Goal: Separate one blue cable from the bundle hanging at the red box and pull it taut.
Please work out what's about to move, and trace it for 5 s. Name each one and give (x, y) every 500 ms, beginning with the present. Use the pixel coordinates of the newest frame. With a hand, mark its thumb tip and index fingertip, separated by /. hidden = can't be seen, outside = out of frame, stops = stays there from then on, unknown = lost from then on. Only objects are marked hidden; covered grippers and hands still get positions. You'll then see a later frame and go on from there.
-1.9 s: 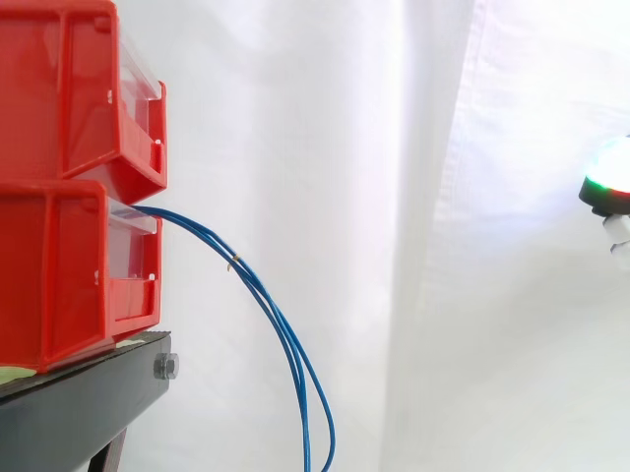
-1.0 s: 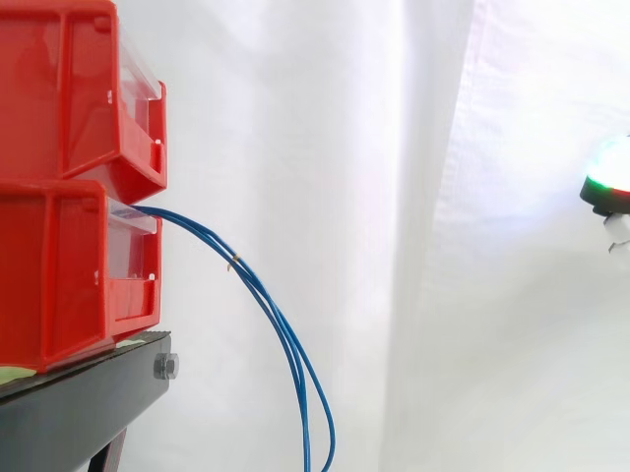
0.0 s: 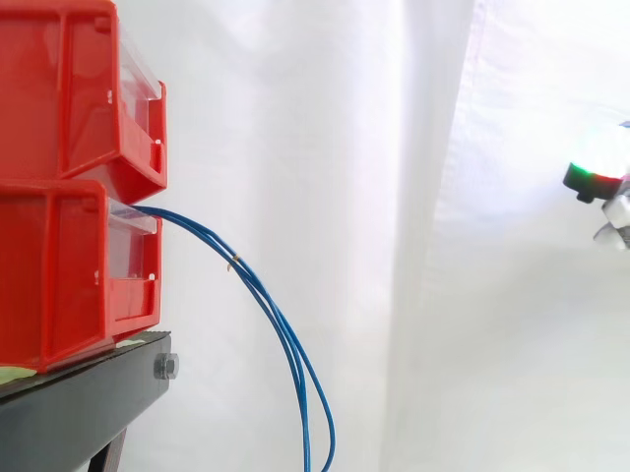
blue cable: (265, 310) (265, 310) (265, 310) (265, 310) (265, 310) (265, 310) (271, 306) (277, 302) (276, 300) (281, 298) (282, 295)
blue cable: (278, 310) (278, 310) (278, 310) (278, 310) (278, 310) (278, 310) (285, 309) (292, 309) (296, 307) (305, 304) (311, 298)
five-fingered robot hand: (628, 69)/(597, 152) (620, 77)/(533, 173) (587, 122)/(474, 224) (505, 185)/(396, 285) (423, 242)/(314, 343) (392, 253)/(271, 358) (383, 242)/(250, 346) (374, 231)/(228, 333) (367, 226)/(220, 328) (351, 236)/(219, 321) (352, 217)/(222, 303)

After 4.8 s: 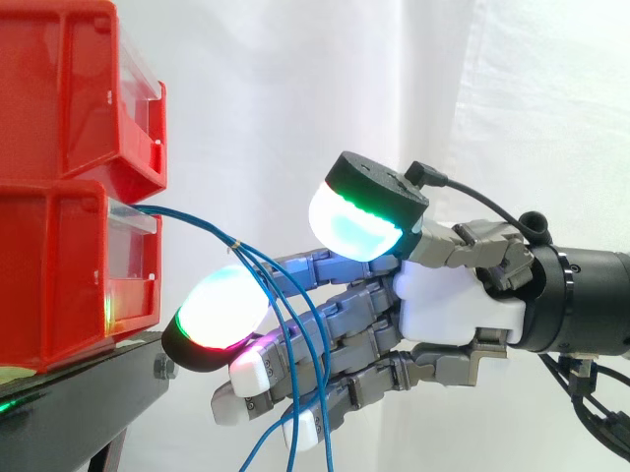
blue cable with yellow tie: (271, 301) (270, 300) (295, 288) (313, 257) (323, 253) (330, 257) (341, 253) (353, 250) (365, 246) (353, 249) (357, 247)
blue cable: (282, 296) (282, 293) (300, 289) (356, 245) (368, 246) (369, 258) (356, 256) (342, 253) (274, 285) (266, 291) (260, 295)
blue cable: (308, 302) (316, 293) (332, 284) (325, 254) (335, 248) (348, 249) (354, 249) (360, 250) (366, 250) (363, 247) (374, 245)
five-fingered robot hand: (348, 226)/(219, 310) (358, 203)/(226, 293) (375, 207)/(264, 293) (354, 152)/(243, 232) (352, 158)/(253, 227) (354, 180)/(270, 236) (366, 188)/(281, 234) (378, 197)/(292, 232) (373, 187)/(303, 229) (362, 192)/(297, 232) (383, 203)/(304, 232)

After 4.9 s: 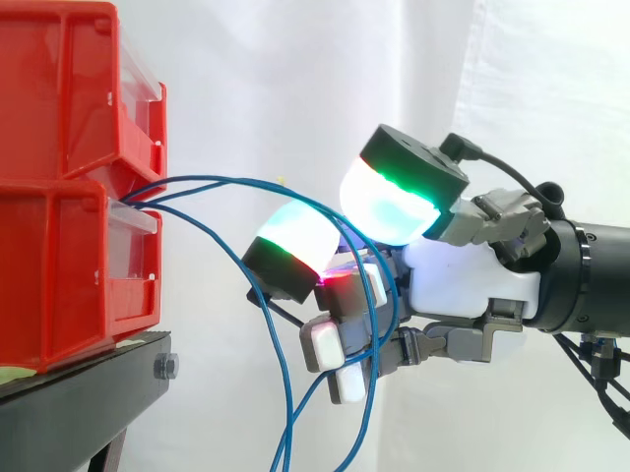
blue cable with yellow tie: (352, 248) (372, 242) (377, 237) (363, 239) (380, 241) (381, 240) (386, 230) (399, 225) (405, 221) (404, 226) (402, 232)
blue cable: (260, 295) (261, 295) (262, 295) (261, 295) (262, 297) (252, 306) (256, 300) stops
blue cable: (372, 246) (381, 240) (381, 240) (342, 260) (289, 291) (264, 299) (256, 308) stops
five-fingered robot hand: (384, 206)/(301, 233) (381, 188)/(311, 229) (382, 179)/(312, 229) (393, 216)/(307, 231) (378, 187)/(310, 231) (368, 189)/(312, 230) (358, 171)/(309, 211) (360, 163)/(315, 202) (363, 160)/(319, 196) (361, 165)/(316, 201) (359, 171)/(313, 210)

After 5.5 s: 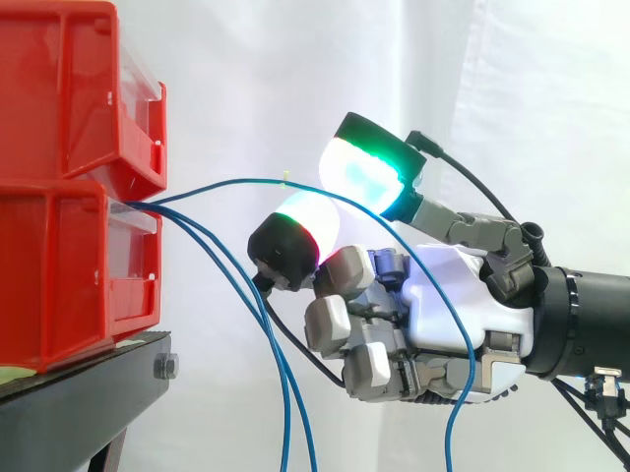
blue cable with yellow tie: (400, 239) (396, 241) (395, 242) (393, 241) (402, 239) (411, 235) (418, 229) (398, 251) (377, 273) (353, 287) (336, 292)
five-fingered robot hand: (356, 178)/(310, 218) (357, 177)/(305, 218) (357, 176)/(300, 218) (357, 176)/(295, 216) (357, 176)/(295, 216) (357, 176)/(296, 216) (356, 176)/(298, 216) (353, 205)/(295, 246) (349, 233)/(292, 275) (349, 242)/(289, 288) (353, 240)/(285, 295)

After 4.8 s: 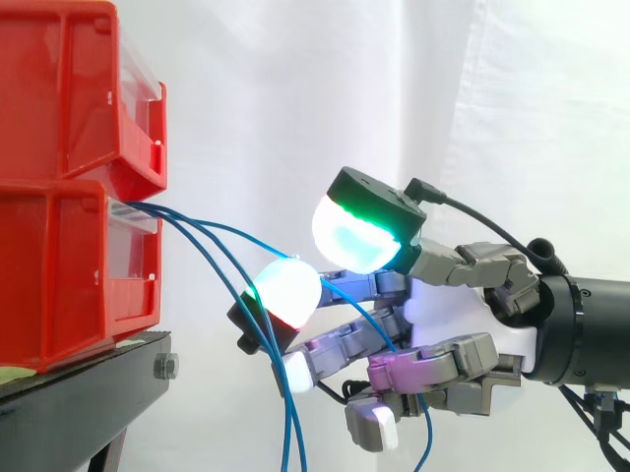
blue cable with yellow tie: (337, 291) (335, 294) (335, 297) (337, 296) (348, 283) (349, 283) (350, 272) (358, 260) stops
five-fingered robot hand: (351, 240)/(287, 288) (354, 241)/(282, 305) (354, 252)/(285, 324) (355, 252)/(291, 334) (357, 226)/(307, 310) (352, 259)/(308, 309) (356, 236)/(307, 289) (355, 198)/(307, 273) (350, 220)/(306, 274) (345, 229)/(306, 274) (345, 203)/(307, 274)

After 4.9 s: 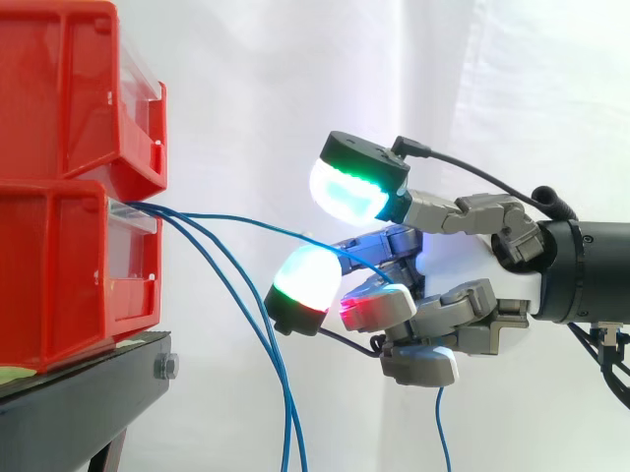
blue cable with yellow tie: (357, 259) (362, 263) (356, 264) (355, 257) (358, 248) (361, 242) (356, 241) (355, 243) (356, 242) (359, 242) (363, 250)
five-fingered robot hand: (345, 195)/(308, 274) (342, 234)/(304, 274) (344, 236)/(306, 277) (346, 229)/(306, 269) (346, 215)/(306, 256) (343, 203)/(306, 251) (344, 208)/(306, 248) (346, 211)/(305, 250) (346, 205)/(305, 250) (342, 186)/(304, 252) (342, 216)/(299, 255)

